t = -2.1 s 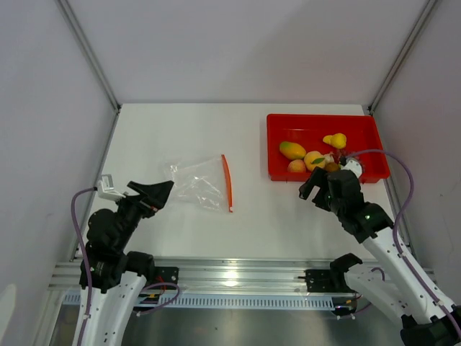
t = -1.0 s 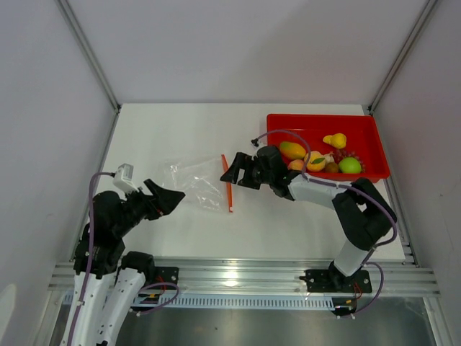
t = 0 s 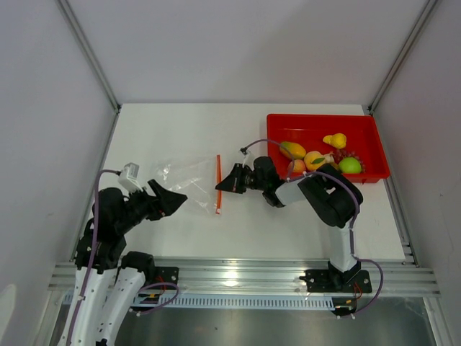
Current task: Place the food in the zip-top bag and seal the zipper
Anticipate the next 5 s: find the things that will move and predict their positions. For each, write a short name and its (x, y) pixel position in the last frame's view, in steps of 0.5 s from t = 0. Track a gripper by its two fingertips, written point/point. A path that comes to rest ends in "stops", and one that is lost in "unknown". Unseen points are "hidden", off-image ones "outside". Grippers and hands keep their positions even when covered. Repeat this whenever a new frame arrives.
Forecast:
clear zip-top bag with orange zipper: (189, 184) (185, 177) (183, 179) (185, 189) (189, 194) (193, 186) (201, 185) (206, 182) stops
robot's left gripper: (171, 199)/(185, 195) (169, 182)/(180, 178) (169, 179)/(182, 173) (174, 187)/(187, 182) (183, 184)/(183, 184) (189, 172)/(189, 172) (201, 173)/(201, 173) (210, 169)/(210, 169) (211, 169)/(211, 169) stops
robot's right gripper: (216, 187)/(216, 187) (199, 174)/(199, 174) (194, 192)/(194, 192) (188, 202)/(188, 202) (187, 202)/(187, 202) (214, 181)/(232, 172) (288, 140)/(311, 146) (303, 149)/(325, 156) (305, 152)/(328, 158) (305, 154)/(322, 159) (310, 147)/(328, 153)

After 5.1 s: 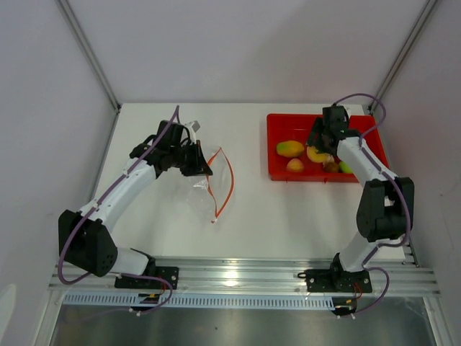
clear zip-top bag with orange zipper: (207, 185) (212, 186) (217, 189) (224, 195) (230, 196) stops
orange fruit with green leaf: (318, 152) (281, 166) (238, 184) (239, 183) (220, 208) (218, 208) (222, 208) stops
robot's left gripper: (212, 173)/(212, 173) (214, 174)/(214, 174) (221, 175)/(221, 175) (226, 184)/(226, 184) (228, 183)/(228, 183) (228, 183)/(228, 183) (228, 183)/(228, 183) (228, 183)/(228, 183) (230, 186)/(230, 186) stops
robot's right gripper: (311, 144)/(329, 150) (244, 164)/(259, 159) (221, 184)/(233, 176) (227, 179)/(242, 172) (228, 180)/(249, 171) (241, 169)/(264, 161) (298, 130)/(322, 135) (336, 137)/(357, 151) (342, 151)/(361, 166) (341, 157)/(359, 171) (340, 164)/(356, 177)

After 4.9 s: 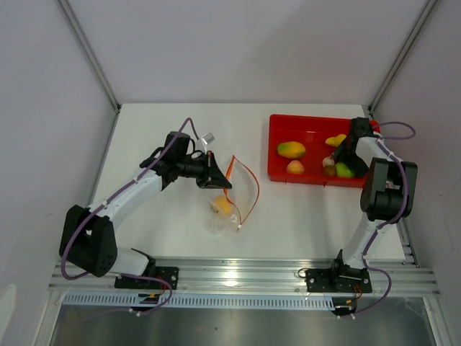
orange fruit with green leaf: (223, 205) (223, 205) (223, 205) (223, 205) (223, 205) (223, 205) (222, 206) (222, 207) (221, 207) (220, 209) (215, 212)
yellow-green mango: (291, 150) (292, 150) (292, 151) (290, 150) (288, 149) (290, 152) (290, 151) (275, 151) (247, 188) (246, 190) (233, 206)
green apple: (346, 169) (339, 169) (331, 167) (326, 163) (321, 160) (321, 159) (321, 159) hidden (321, 159) stops
garlic bulb: (328, 161) (326, 160) (322, 156) (320, 153) (319, 150) hidden hidden hidden (318, 149) stops
brown kiwi: (329, 171) (323, 172) (313, 173) stops
robot's right gripper: (340, 162)/(357, 176) (343, 164)/(349, 169) (337, 150)/(348, 158) (295, 129)/(312, 139) (287, 140)/(303, 152) (284, 147)/(299, 159) (285, 147)/(297, 156) (264, 143)/(280, 144) (233, 193)/(246, 183) (231, 186)/(246, 177) (234, 186)/(256, 174)

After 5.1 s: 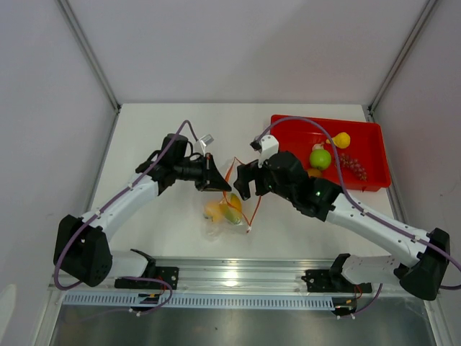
peach: hidden hidden (294, 170) (294, 170) (294, 170) (294, 170) (289, 171) (272, 173) (255, 176) (239, 195) (232, 226)
robot's left gripper: (231, 189)/(231, 189) (231, 189)/(231, 189) (231, 190)/(231, 190) (229, 190)/(229, 190) (222, 194)/(222, 194) (220, 196)/(220, 196) (222, 196)/(222, 196) (224, 194)/(224, 194) stops
robot's right gripper: (235, 184)/(258, 172) (269, 137)/(296, 135) (286, 128)/(311, 133) (281, 148)/(304, 154) (283, 162)/(305, 167) (285, 174)/(307, 178) (289, 173)/(303, 175) (281, 145)/(297, 146) (243, 186)/(253, 174) (228, 202)/(242, 187) (232, 185)/(252, 170)

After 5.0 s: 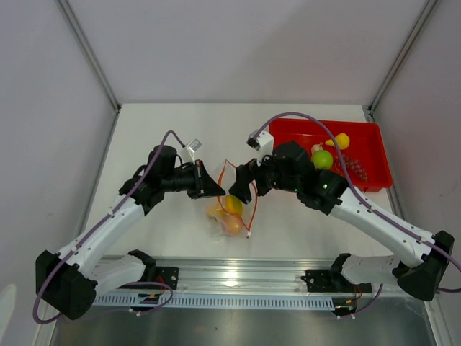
yellow pear: (339, 141) hidden hidden hidden (339, 142) (338, 143) (336, 142) (324, 136) (247, 158) (244, 196) (238, 203)
robot's left gripper: (225, 192)/(225, 192) (225, 193)/(225, 193) (224, 195)/(224, 195) (225, 198)/(225, 198) (227, 199)/(227, 199) (228, 199)/(228, 199) (227, 198)/(227, 198) (226, 198)/(226, 198) (223, 200)/(223, 200) stops
robot's right gripper: (230, 190)/(249, 175) (268, 136)/(295, 135) (314, 113)/(338, 123) (336, 113)/(355, 126) (340, 128)/(357, 142) (335, 134)/(350, 146) (336, 137)/(345, 145) (331, 120)/(341, 129) (238, 156)/(247, 151) (237, 197)/(246, 184) (230, 202)/(240, 191)

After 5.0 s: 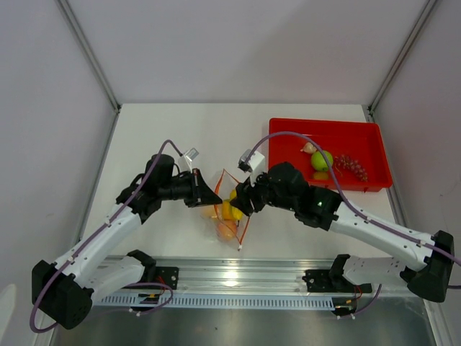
clear zip-top bag with orange zipper: (226, 210) (225, 209) (224, 208) (223, 209) (223, 210) (225, 213) (227, 215) (230, 218) stops
orange fruit with green leaf: (212, 209) (207, 210) (204, 211) (202, 212) (201, 213) (203, 213) (206, 213) stops
yellow-green mango: (228, 211) (226, 210) (222, 210) (219, 211) (219, 212) (221, 213) (223, 214) stops
yellow pear: (238, 203) (235, 209) (234, 214) (230, 219) (230, 220) (232, 222) (233, 225) stops
bunch of red grapes: (352, 167) (352, 167) (352, 167) (352, 167) (352, 167) (352, 167) (352, 167) (352, 167) (352, 167) (354, 165) (355, 158)
robot's left gripper: (222, 201)/(222, 201) (221, 201)/(221, 201) (216, 200)/(216, 200) (214, 199)/(214, 199) (218, 202)/(218, 202) (224, 205)/(224, 205) (226, 208)/(226, 208) stops
robot's right gripper: (231, 201)/(241, 190) (227, 204)/(236, 193) (216, 207)/(234, 188) (217, 207)/(234, 187) (225, 195)/(244, 175) (289, 133)/(315, 137) (326, 129)/(345, 145) (348, 153)/(361, 172) (344, 160)/(357, 178) (345, 161)/(354, 171) (346, 157)/(347, 158)

